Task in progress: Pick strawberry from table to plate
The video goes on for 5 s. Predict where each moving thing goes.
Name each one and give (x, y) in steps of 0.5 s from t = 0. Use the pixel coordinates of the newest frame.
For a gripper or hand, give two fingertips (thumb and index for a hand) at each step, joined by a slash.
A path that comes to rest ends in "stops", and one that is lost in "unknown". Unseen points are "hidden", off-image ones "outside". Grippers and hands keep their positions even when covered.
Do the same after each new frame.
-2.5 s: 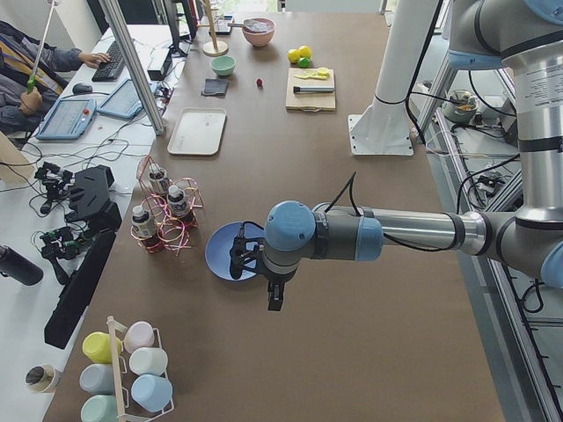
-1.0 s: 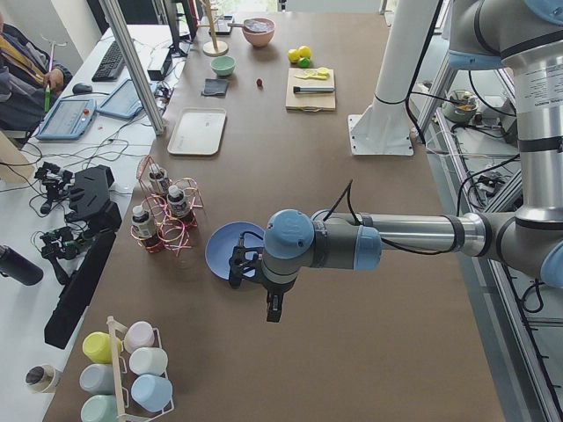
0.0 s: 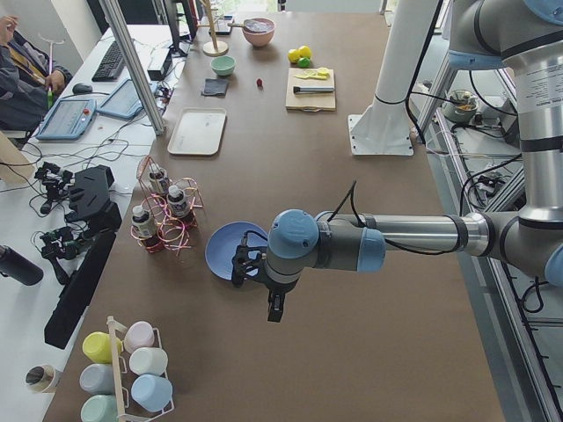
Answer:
blue plate: (237, 251) (237, 251) (237, 251) (237, 251) (237, 251) (237, 250) (239, 246) (244, 201) (253, 171) (266, 150) (280, 130)
hand on the left: (12, 27)/(17, 19) (36, 67)/(41, 67) (48, 87)/(52, 92) (35, 68)/(41, 73) (41, 72)/(47, 77) (45, 74)/(51, 80) (28, 49)/(32, 54) (10, 37)/(11, 35) outside outside outside
robot's left gripper: (273, 314)/(277, 280) (276, 319)/(281, 285) (257, 308)/(263, 278) (243, 294)/(249, 268) (237, 290)/(244, 267) (233, 289)/(239, 270) (234, 276)/(234, 275) (234, 237)/(235, 236) (255, 182)/(255, 181) (276, 149)/(276, 148) (287, 144)/(287, 143)
robot's right gripper: (281, 12)/(278, 5) (281, 12)/(278, 5) (281, 12)/(277, 6) (281, 13)/(277, 7) (281, 13)/(277, 7) (281, 13)/(277, 7) (281, 12)/(277, 6) (280, 12)/(276, 6) (280, 16)/(276, 10) (279, 19)/(274, 13) (272, 29)/(269, 23)

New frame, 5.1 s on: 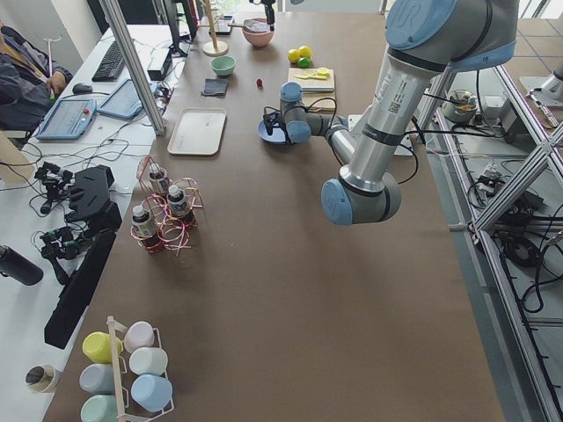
red strawberry: (259, 83) (259, 83) (259, 83) (259, 83) (258, 85) (256, 88) (254, 90) (269, 109) (284, 128) stops
hand on the left: outside outside (42, 69)/(48, 76) (53, 91)/(59, 96) (54, 92)/(59, 97) (55, 92)/(60, 97) (55, 92)/(60, 97) (54, 96)/(58, 100) stops
robot's left gripper: (288, 145)/(287, 144) (288, 146)/(287, 145) (289, 148)/(286, 135) (290, 149)/(285, 133) (290, 149)/(285, 133) (287, 148)/(282, 132) (276, 158)/(272, 141) (257, 187)/(257, 168) (250, 202)/(251, 182) (249, 212)/(250, 191) (250, 214)/(251, 192)
robot's right gripper: (271, 33)/(268, 26) (263, 61)/(261, 54) (260, 78)/(258, 71) (260, 85)/(258, 77) (258, 88)/(256, 81) (257, 87)/(256, 84) (252, 93)/(251, 90) (266, 115)/(266, 112) (282, 131)/(282, 128) stops

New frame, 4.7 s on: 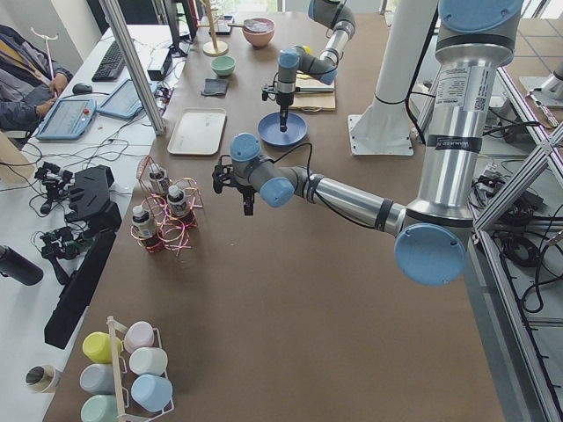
hand on the left: (53, 99)/(56, 104) (53, 99)/(56, 104) (46, 70)/(50, 68) (36, 51)/(39, 45) (23, 44)/(25, 38) (11, 38)/(13, 32) (25, 53)/(28, 52) (39, 68)/(43, 72) (47, 80)/(52, 87) (42, 86)/(47, 93) (40, 90)/(44, 97)
hand on the right: (51, 81)/(51, 90) (51, 81)/(51, 90) (51, 81)/(51, 90) (51, 81)/(51, 90) (51, 81)/(51, 90) (51, 81)/(51, 90) (51, 81)/(52, 90) (52, 81)/(53, 90) (58, 75)/(61, 82) (78, 58)/(83, 58) (92, 51)/(98, 45)
robot's left gripper: (250, 213)/(250, 192) (250, 214)/(250, 192) (246, 214)/(246, 191) (235, 206)/(236, 181) (227, 234)/(233, 206) (240, 270)/(246, 240) (245, 274)/(250, 244) (244, 268)/(250, 238) (243, 271)/(248, 240) (245, 276)/(249, 246) (246, 275)/(249, 244)
robot's right gripper: (281, 132)/(281, 129) (280, 131)/(280, 127) (269, 110)/(270, 102) (261, 63)/(259, 55) (261, 30)/(258, 22) (264, 10)/(259, 3) (269, 7)/(265, 1) (271, 7)/(267, 1) (272, 6)/(268, 0) (271, 3)/outside (271, 2)/outside

